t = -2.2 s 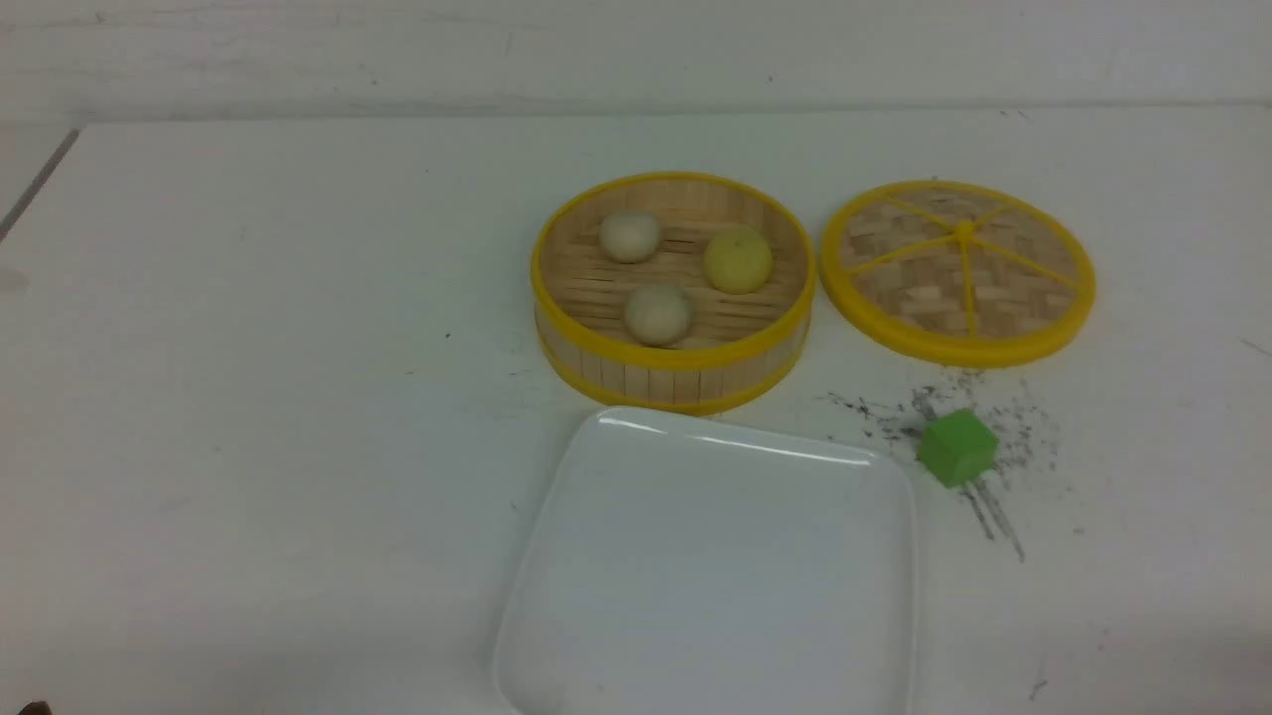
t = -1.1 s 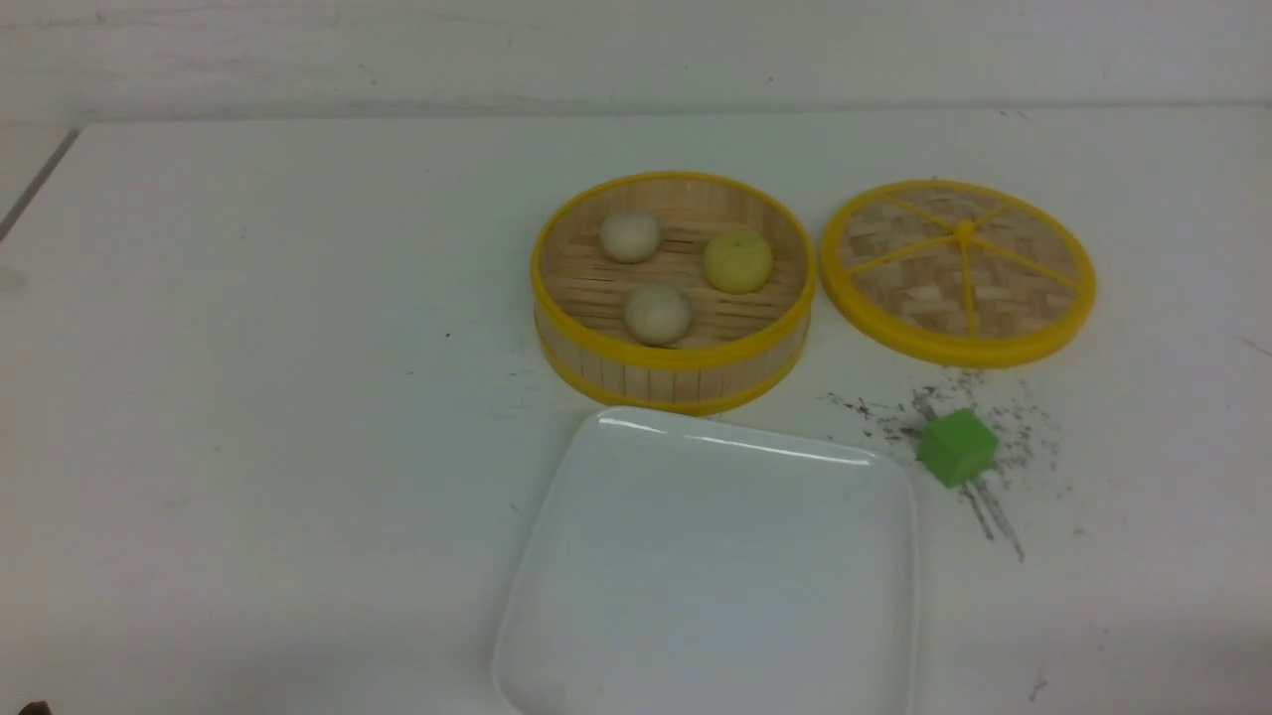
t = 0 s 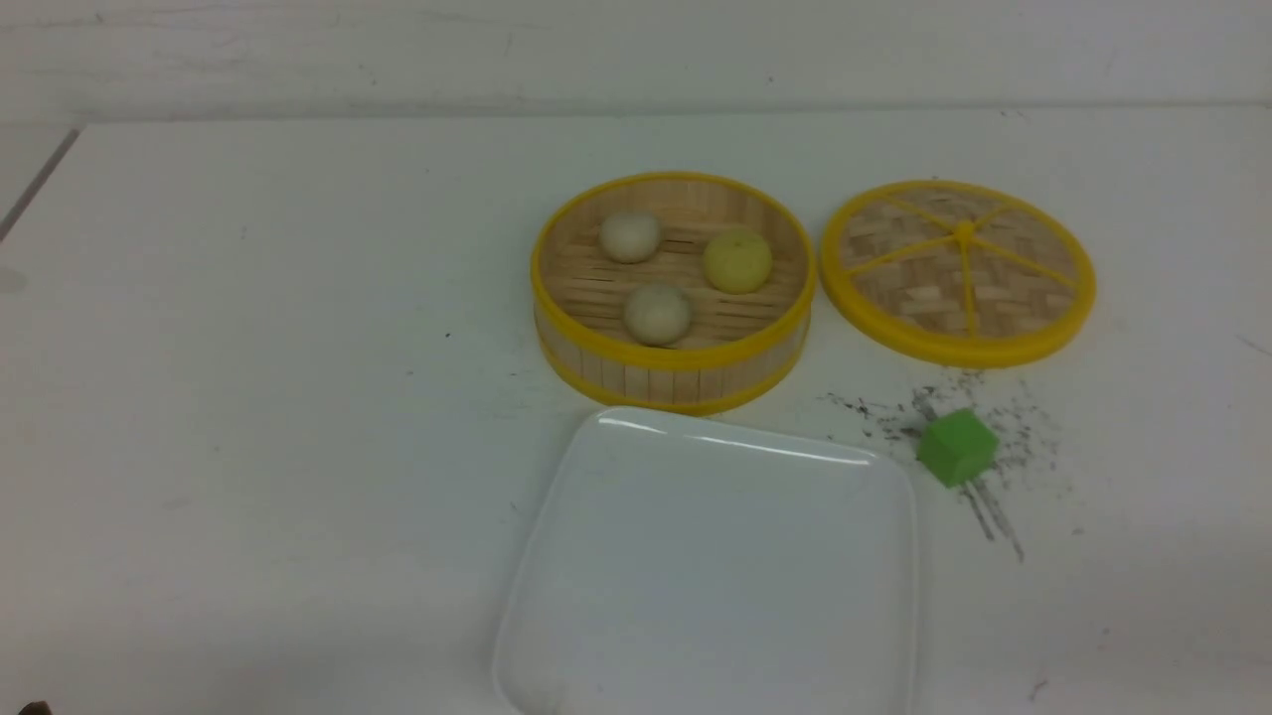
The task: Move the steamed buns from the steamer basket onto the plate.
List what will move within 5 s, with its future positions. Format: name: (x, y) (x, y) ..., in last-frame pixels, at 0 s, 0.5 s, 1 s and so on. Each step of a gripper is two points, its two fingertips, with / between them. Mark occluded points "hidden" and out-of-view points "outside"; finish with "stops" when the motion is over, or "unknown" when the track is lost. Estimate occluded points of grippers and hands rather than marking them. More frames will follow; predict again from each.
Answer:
robot's left gripper: outside outside outside outside outside outside outside/(33, 320) outside/(40, 330) stops
robot's right gripper: outside outside outside outside outside (835, 86)/(856, 81) (746, 185)/(766, 172) (745, 260)/(772, 245) (741, 274)/(765, 255) (747, 272)/(769, 251) (734, 220)/(757, 198)

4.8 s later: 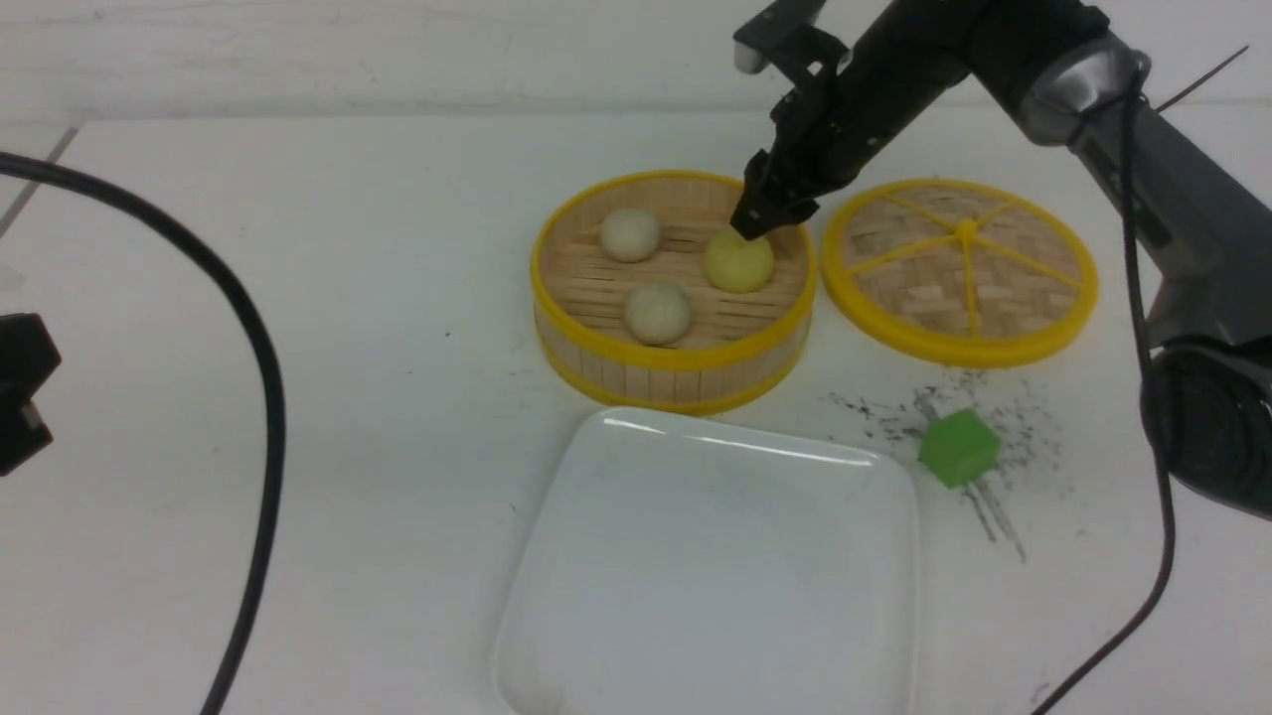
yellow steamed bun: (737, 260) (739, 260) (751, 258) (761, 214) (799, 37) (865, 207) (873, 594) (833, 665) (843, 703) (813, 713) (806, 713)
robot's left gripper: outside/(41, 331) outside/(48, 340) outside/(47, 339) outside/(42, 332) outside/(32, 317) outside/(27, 294) outside/(29, 293) outside/(39, 293) outside/(41, 293) (57, 264)/(110, 258) (309, 129)/(342, 121)
robot's right gripper: (740, 227)/(764, 206) (718, 237)/(742, 214) (742, 258)/(758, 241) (762, 199)/(763, 199) outside (884, 208)/(886, 208) (860, 599)/(861, 597) (829, 649)/(831, 647) (825, 697)/(848, 663) (788, 495)/(851, 426) (986, 339)/(1065, 274)

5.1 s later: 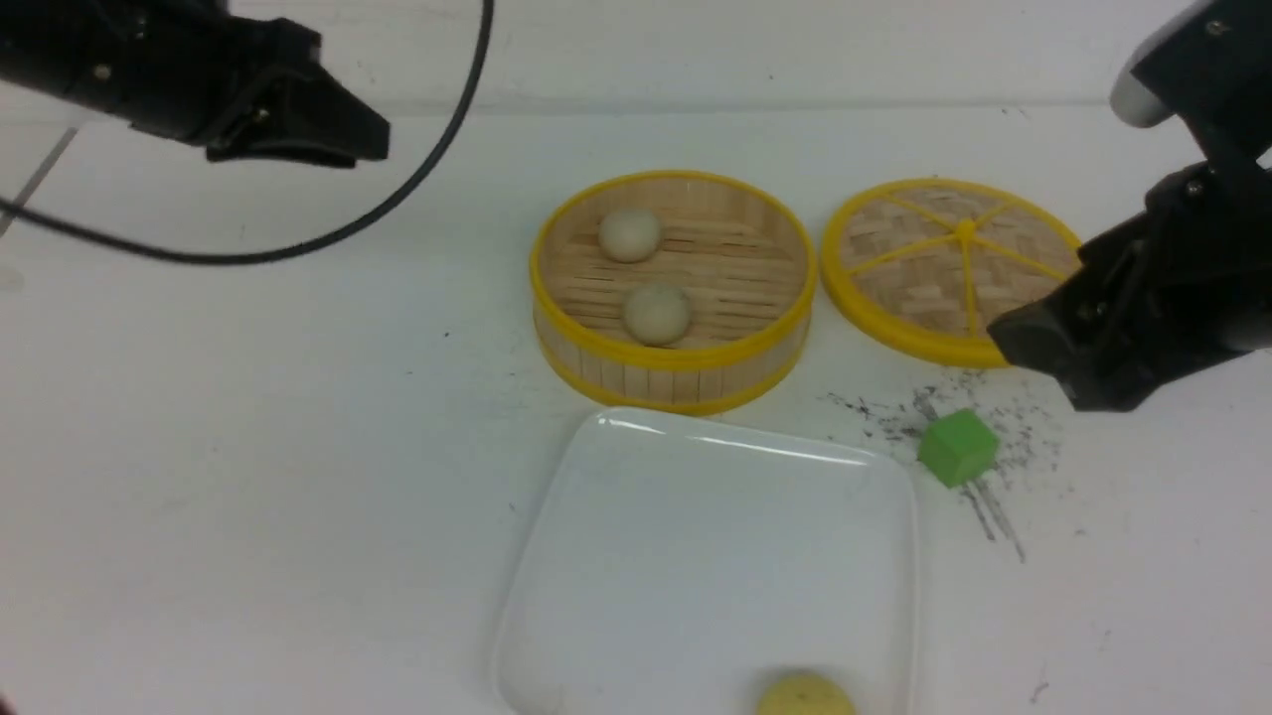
white steamed bun: (658, 314) (658, 314) (658, 314) (658, 314) (657, 311) (656, 306) (658, 304) (661, 304) (643, 194) (606, 248) (571, 474)
robot's left gripper: (364, 147)/(392, 140) (549, 131)/(574, 138) (598, 205)/(623, 215) (627, 283)/(649, 293) (666, 308)/(688, 320) (661, 290)/(684, 303) (644, 286)/(674, 303) (666, 309)/(668, 310) (647, 182)/(650, 183) (541, 53)/(544, 54) (559, 464)/(562, 466)
robot's right gripper: (999, 341)/(1078, 275) (1025, 351)/(1105, 284) (1026, 351)/(1106, 285) (1026, 351)/(1106, 286) (1026, 351)/(1106, 285) (1025, 349)/(1104, 284) (1023, 347)/(1103, 282) (1025, 345)/(1101, 283) stops

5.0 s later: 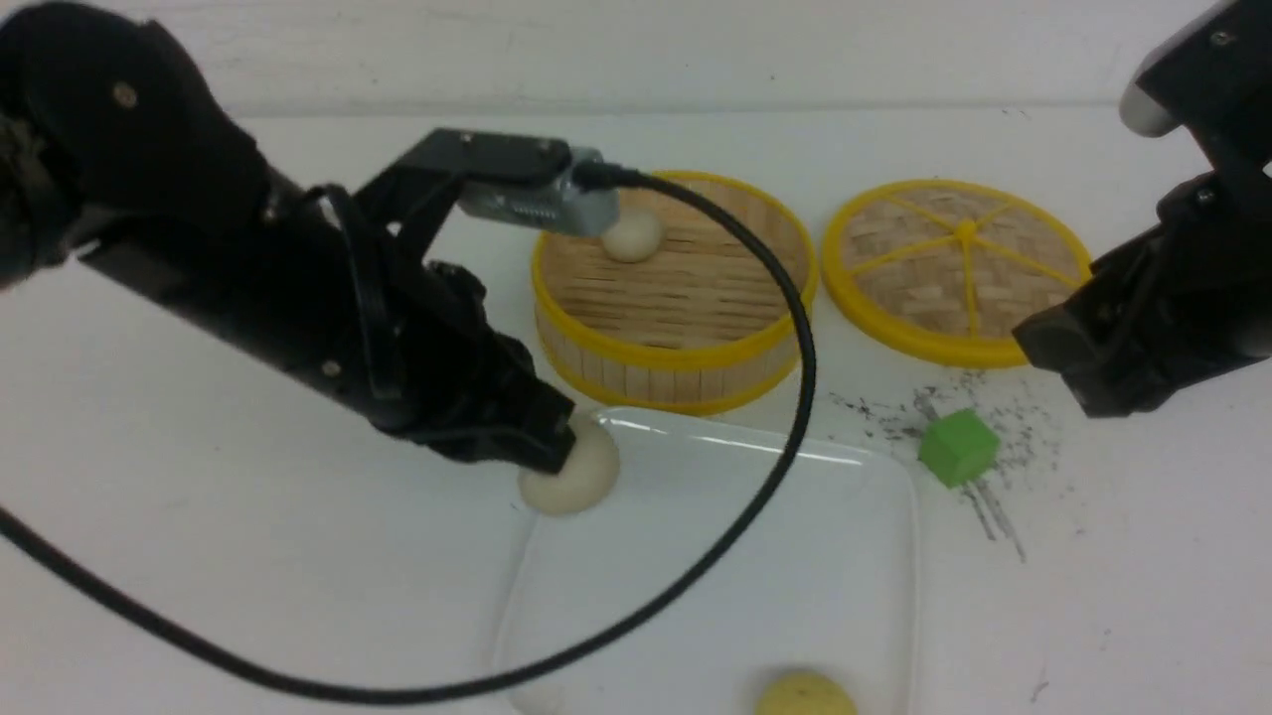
white steamed bun: (568, 463) (609, 622) (630, 671) (633, 708) stops
robot's left gripper: (551, 447)/(554, 448) (587, 605)/(590, 607) (605, 653)/(623, 663) (613, 470)/(651, 497) (564, 179)/(595, 193) (550, 174)/(575, 182) (611, 162)/(634, 167) (618, 179)/(641, 187) (607, 220)/(630, 228) (609, 209)/(629, 218) (627, 203)/(627, 203)

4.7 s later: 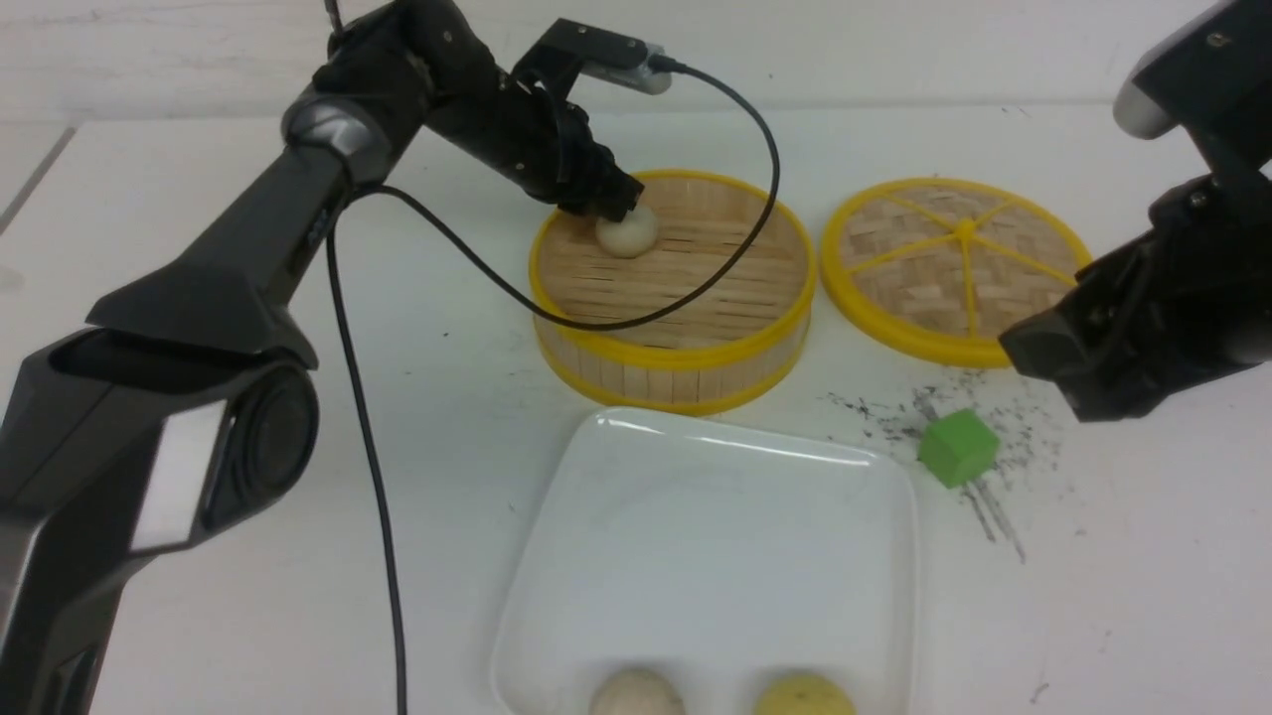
white steamed bun: (626, 230) (631, 232) (631, 233) (629, 235) (626, 239) (630, 228) (608, 120) (531, 133) (542, 385) (642, 533) (643, 567)
robot's left gripper: (619, 204)/(625, 207) (627, 203)/(627, 203) (615, 204)/(647, 217) (621, 203)/(654, 215) (621, 227)/(646, 238) (634, 234)/(636, 235) (608, 99)/(611, 100) (532, 63)/(536, 64) (523, 443)/(527, 445) (632, 537)/(636, 539) (627, 554)/(639, 560)

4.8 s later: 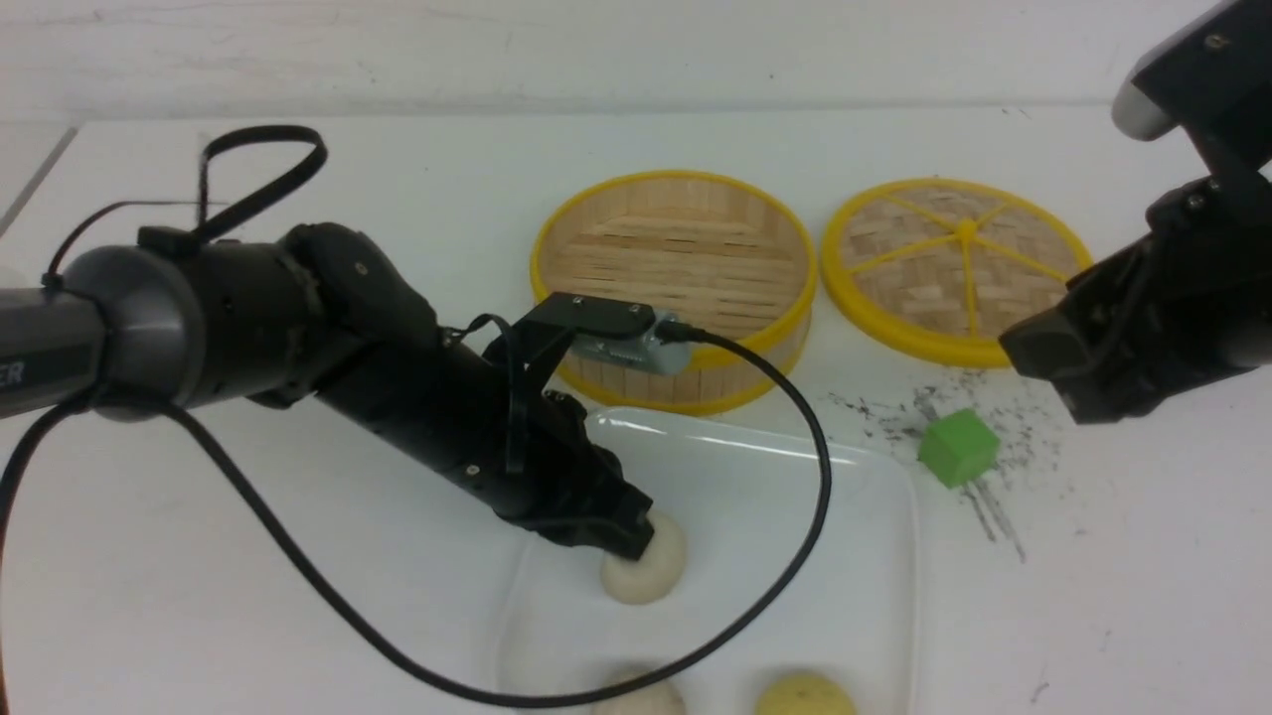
white steamed bun: (642, 556) (645, 584) (647, 612) stops
robot's left gripper: (635, 542)/(639, 544) (597, 557)/(648, 580) (522, 239)/(582, 279) outside outside outside outside outside outside outside outside
robot's right gripper: (1008, 353)/(1068, 307) (1008, 353)/(1068, 306) (1009, 347)/(1070, 300) (1040, 304)/(1105, 255) (1126, 209)/(1205, 155) outside outside outside outside outside outside

